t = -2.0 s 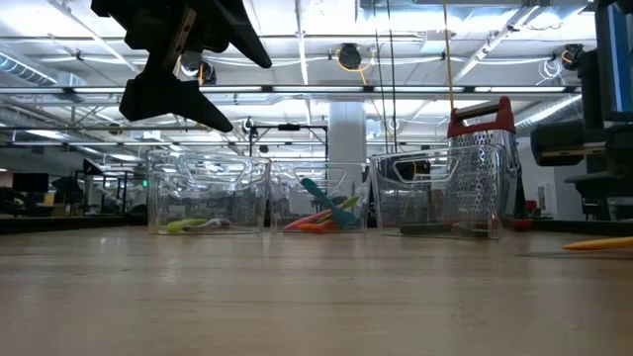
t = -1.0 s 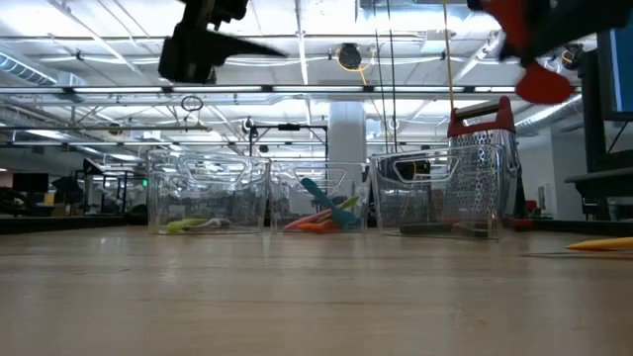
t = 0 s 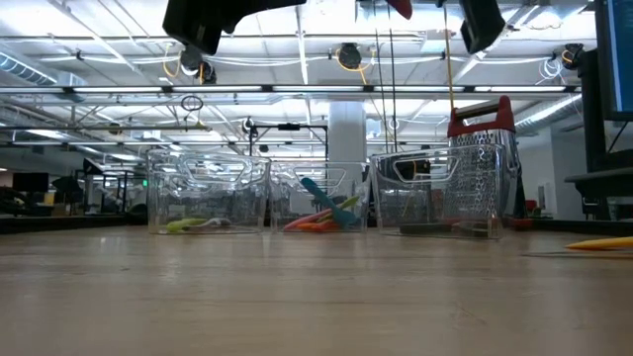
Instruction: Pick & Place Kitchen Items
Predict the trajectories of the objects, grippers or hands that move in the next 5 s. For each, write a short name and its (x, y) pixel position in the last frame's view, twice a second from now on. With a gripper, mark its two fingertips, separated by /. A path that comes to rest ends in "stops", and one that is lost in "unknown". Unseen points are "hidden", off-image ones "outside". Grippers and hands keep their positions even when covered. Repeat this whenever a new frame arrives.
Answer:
red plastic spoon: (396, 2) (382, 3) (386, 10) (389, 10) (328, 36) (267, 62) (206, 88) (204, 127) (202, 165) (208, 192) (213, 211)
robot's left gripper: outside (361, 0)/outside (363, 20)/outside outside (364, 24)/(367, 17) (296, 95)/(300, 91) (209, 105)/(212, 103) (193, 146)/(196, 145) (200, 179)/(203, 178) (211, 214)/(214, 213) (203, 218)/(213, 216)
robot's right gripper: outside outside (358, 8)/(356, 2) (364, 7)/(362, 1) (374, 4)/outside (393, 7)/outside (397, 14)/(396, 1) (430, 5)/(421, 14) outside outside outside

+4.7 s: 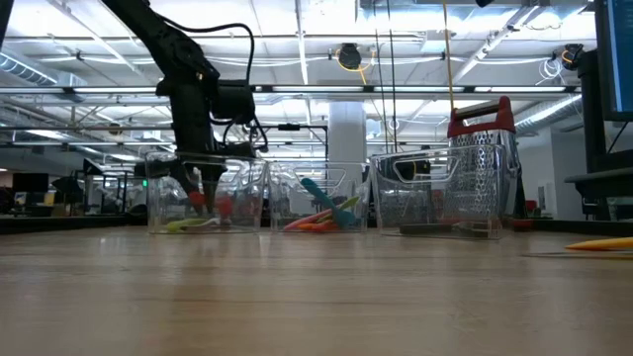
red plastic spoon: (211, 203) (215, 217) stops
yellow plastic knife: (611, 243) (611, 243) (611, 243) (611, 243) (611, 243) (611, 243) (611, 243) (611, 243) (611, 243) (607, 231) (605, 179)
robot's left gripper: (206, 217)/(210, 216) (200, 218)/(216, 215) (216, 169)/(240, 155) (228, 89)/(243, 65) outside outside outside outside stops

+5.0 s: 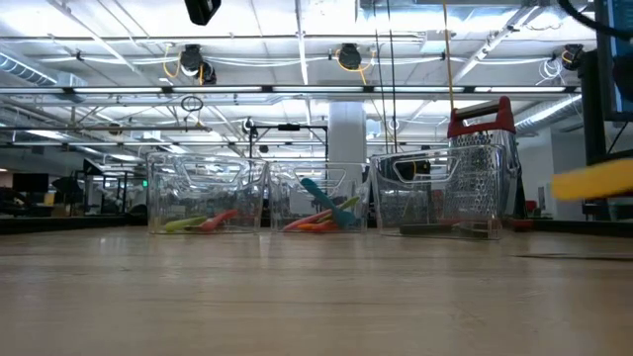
yellow plastic knife: (605, 179) hidden hidden hidden hidden hidden hidden (362, 56) (334, 98) (317, 141) (320, 163)
robot's left gripper: outside outside outside outside outside outside outside (391, 35)/(391, 34) (341, 101)/(341, 101) (322, 153)/(323, 153) (327, 168)/(327, 168)
robot's right gripper: outside outside outside outside outside outside outside outside outside/(449, 8) outside/(406, 10) outside/(402, 19)

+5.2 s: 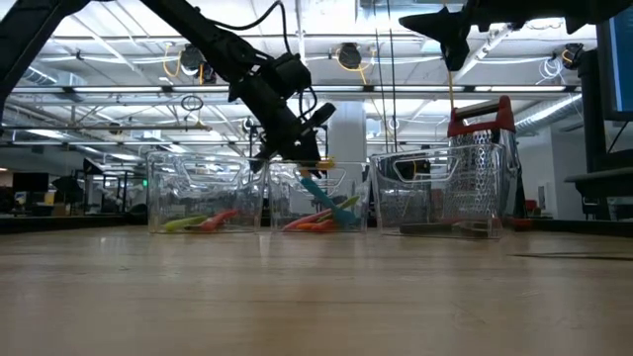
yellow plastic knife: (316, 167) (324, 185) (330, 194) (334, 199) stops
clear plastic bin with colorful utensils: (318, 198) (328, 197) (343, 197) stops
clear plastic bin with dark utensils: (437, 193) (438, 193) (452, 192) stops
robot's left gripper: (325, 174)/(325, 174) (332, 191)/(332, 191) (337, 201)/(340, 197) (335, 190)/(347, 178) (341, 145)/(354, 129) (329, 156)/(347, 143) (333, 151)/(350, 138) (318, 162)/(336, 151) (322, 154)/(340, 142) (320, 76)/(338, 58) (303, 36)/(319, 9)
robot's right gripper: outside/(402, 19) outside/(403, 17) outside/(405, 11) outside/(408, 5) outside/(407, 4) outside/(407, 4) outside/(407, 4) outside/(407, 5) outside outside outside

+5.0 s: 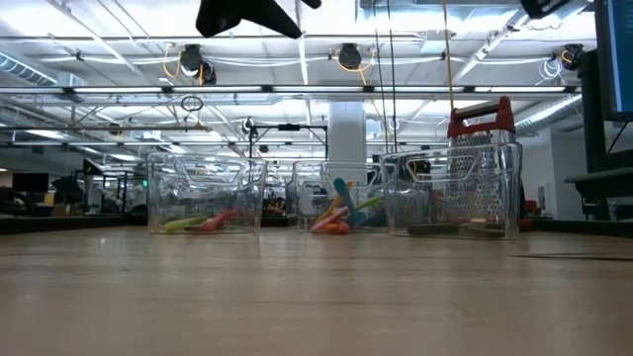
dark gray plastic knife: (585, 256) (585, 256) (585, 256) (585, 256) (587, 241) (598, 168) (552, 98) (418, 33) (403, 59) (447, 120) (456, 157)
robot's left gripper: (303, 36)/(319, 9) (289, 57)/(298, 25) (246, 70)/(248, 43) (247, 74)/(247, 48) (248, 73)/(247, 47) (247, 71)/(245, 45) (247, 71)/(245, 45) (248, 70)/(244, 46) (253, 96)/(250, 78) (263, 109)/(260, 95) (255, 122)/(251, 109)
robot's right gripper: outside outside outside outside outside outside outside outside (388, 58)/(395, 71) (439, 113)/(450, 120) (445, 153)/(458, 158)

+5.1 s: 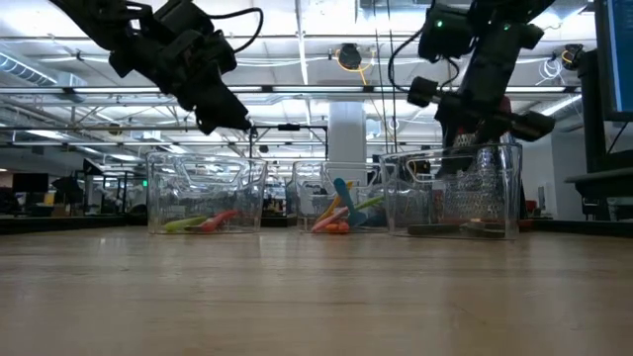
dark gray plastic knife: (455, 164) (453, 178) (439, 221) stops
robot's left gripper: (252, 126)/(248, 114) (239, 143)/(234, 128) (230, 126)/(218, 107) (204, 102)/(183, 79) (210, 98)/(188, 76) (240, 101)/(227, 79) (255, 120)/(254, 96) (264, 40)/(251, 11) (222, 4)/outside (177, 23)/outside (169, 21)/outside
robot's right gripper: (446, 160)/(458, 165) (438, 179)/(453, 184) (425, 174)/(443, 181) (422, 131)/(433, 138) (472, 78)/(473, 78) (563, 71)/(563, 71) outside outside outside outside outside

